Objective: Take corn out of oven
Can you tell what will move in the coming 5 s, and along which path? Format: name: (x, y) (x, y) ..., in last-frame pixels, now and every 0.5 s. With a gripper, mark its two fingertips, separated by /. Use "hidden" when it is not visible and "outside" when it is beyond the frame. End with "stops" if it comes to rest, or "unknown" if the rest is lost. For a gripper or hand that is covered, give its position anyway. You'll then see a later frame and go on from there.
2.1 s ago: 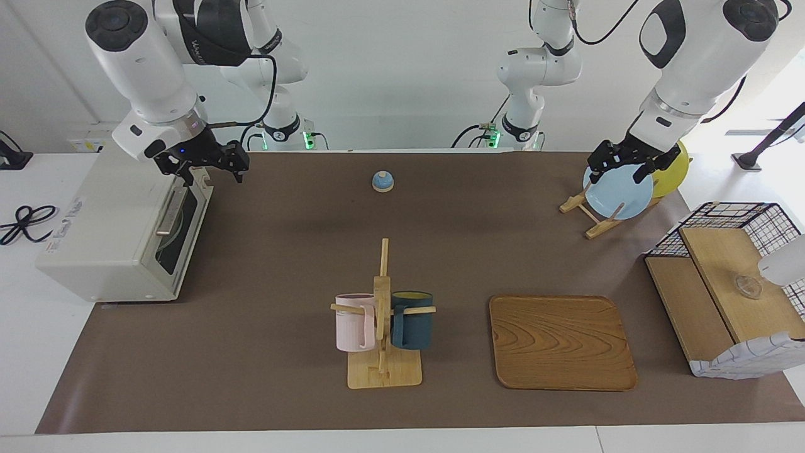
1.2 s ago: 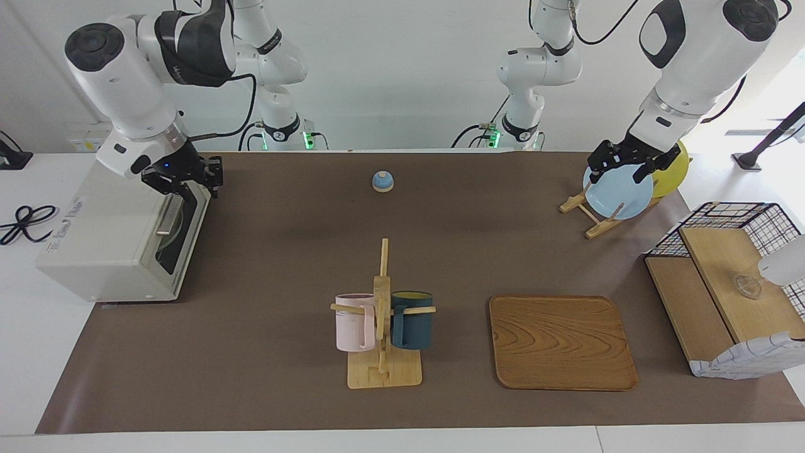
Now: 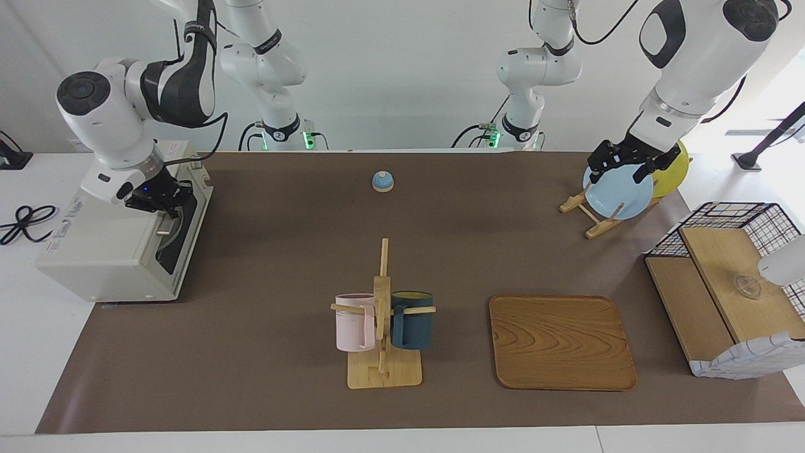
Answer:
toaster oven door with glass window: (180, 234) (180, 234) (182, 233) (192, 232) (206, 237) (213, 241) (217, 244) stops
yellow corn cob: hidden hidden hidden (158, 224) (166, 223) (171, 222) (176, 223) (180, 224) stops
robot's right gripper: (173, 215)/(174, 215) (171, 214)/(172, 214) (177, 215)/(177, 215) (205, 221)/(205, 221) (233, 234)/(233, 234) (245, 242)/(245, 242) (251, 247)/(252, 247) (255, 251)/(255, 251) (257, 252)/(258, 252) (273, 243)/(273, 243) (231, 228)/(245, 226)

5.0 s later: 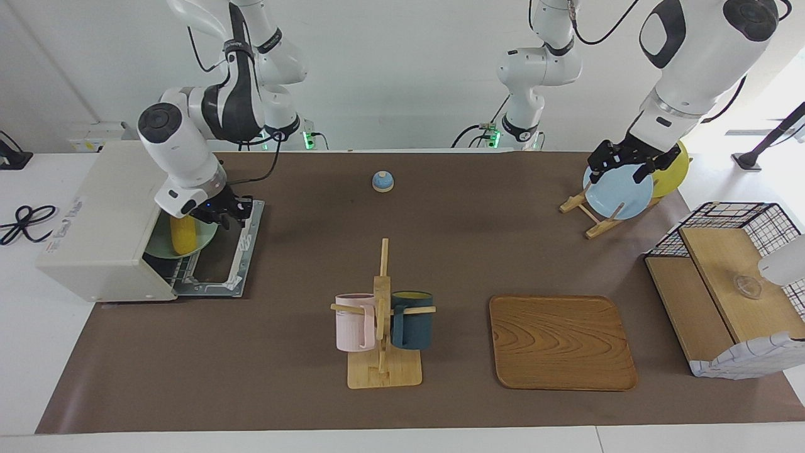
light green plate: (180, 228) (180, 228) (180, 228) (180, 228) (182, 229) (192, 235) (268, 229) (334, 232) (375, 241) (386, 239) (387, 242)
yellow corn cob: (182, 225) (182, 225) (182, 225) (182, 225) (185, 227) (196, 231) (262, 229) (329, 231) (373, 237) (377, 237) (393, 238)
robot's left gripper: (596, 181)/(637, 180) (596, 181)/(637, 180) (598, 182)/(638, 181) (599, 183)/(640, 181) (600, 183)/(640, 181) (601, 184)/(642, 183) (601, 184)/(642, 183) (602, 185)/(643, 184) (601, 190)/(642, 188) (594, 201)/(634, 199) (585, 207)/(626, 207)
robot's right gripper: (229, 227)/(243, 226) (209, 221)/(224, 221) (211, 222)/(226, 221) (209, 221)/(223, 220) (213, 222)/(216, 222) (227, 222)/(227, 221) (303, 215)/(303, 214) (384, 223)/(385, 223) (405, 236)/(406, 235) (418, 235)/(423, 235) (396, 231)/(409, 231)

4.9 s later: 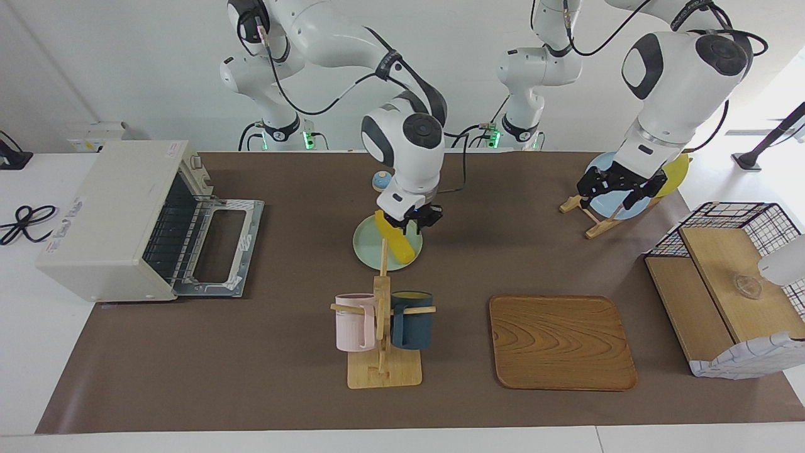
toaster oven door with glass window: (220, 248) (220, 248) (220, 248) (220, 248) (220, 248) (216, 243) (199, 234) (190, 232) stops
yellow corn cob: (394, 238) (388, 239) (391, 239) (390, 239) (392, 239) (392, 239) (392, 239) (393, 240) (414, 247) (482, 266) (539, 300)
robot's left gripper: (586, 206)/(626, 206) (545, 220)/(583, 224) (485, 235)/(522, 237) (426, 244)/(460, 242) (383, 243)/(416, 239) (376, 246)/(408, 242) (377, 248)/(407, 244) (384, 250)/(404, 247) (394, 256)/(411, 252) (484, 277)/(504, 274) (535, 315)/(555, 314)
robot's right gripper: (404, 234)/(416, 233) (302, 212)/(315, 213) (266, 223)/(266, 223) (261, 225)/(261, 225) (262, 226)/(263, 226) (257, 219)/(257, 219) (214, 197)/(214, 197) (195, 188)/(195, 188) (188, 186)/(188, 186) (204, 188)/(205, 188) (211, 190)/(212, 190)

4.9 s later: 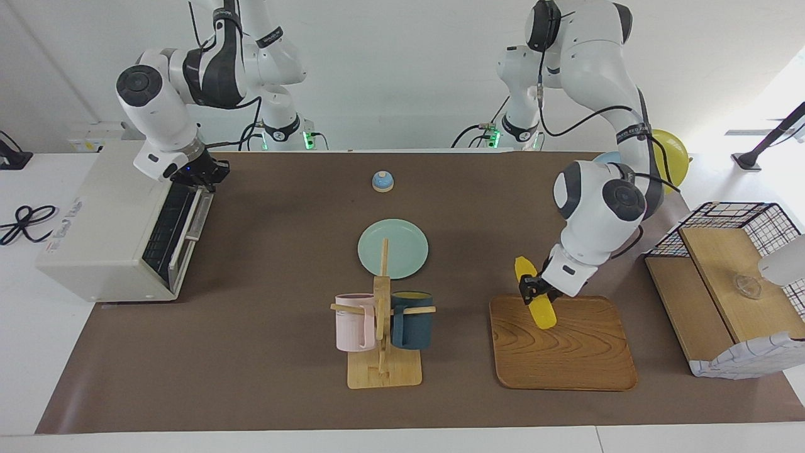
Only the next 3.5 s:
yellow corn cob: (536, 293) (548, 324) (549, 334) stops
robot's left gripper: (529, 303)/(549, 301) (547, 336)/(568, 336) (543, 344)/(563, 344) (540, 343)/(577, 343) (576, 304)/(616, 302) (600, 236)/(642, 234) (619, 177)/(659, 174) (603, 168)/(642, 166)
robot's right gripper: (212, 190)/(212, 190) (200, 188)/(201, 188) (191, 186)/(192, 186) (188, 185)/(188, 185) (186, 184)/(190, 184) (188, 174)/(203, 171) (184, 175)/(223, 168) (183, 174)/(229, 168)

